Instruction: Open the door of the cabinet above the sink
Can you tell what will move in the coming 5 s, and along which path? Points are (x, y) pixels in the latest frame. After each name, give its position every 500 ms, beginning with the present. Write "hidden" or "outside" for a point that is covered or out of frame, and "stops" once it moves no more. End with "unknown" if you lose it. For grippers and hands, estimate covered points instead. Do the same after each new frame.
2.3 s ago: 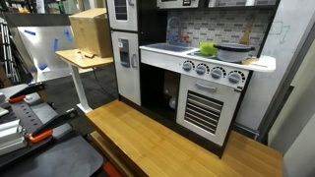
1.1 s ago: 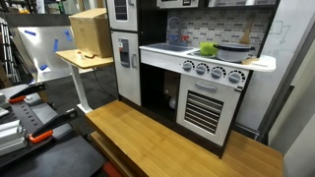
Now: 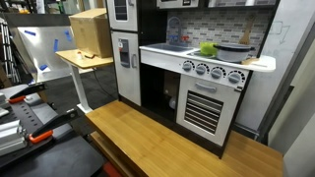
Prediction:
gray toy microwave cabinet door: (177, 3) (176, 3) (174, 3) (172, 3) (171, 3) (171, 3) (171, 3) (171, 3) (171, 3) (167, 3) (158, 3)

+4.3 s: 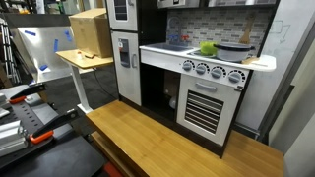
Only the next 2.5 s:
gray toy microwave cabinet door: (171, 3) (162, 3) (154, 3) (150, 3) stops

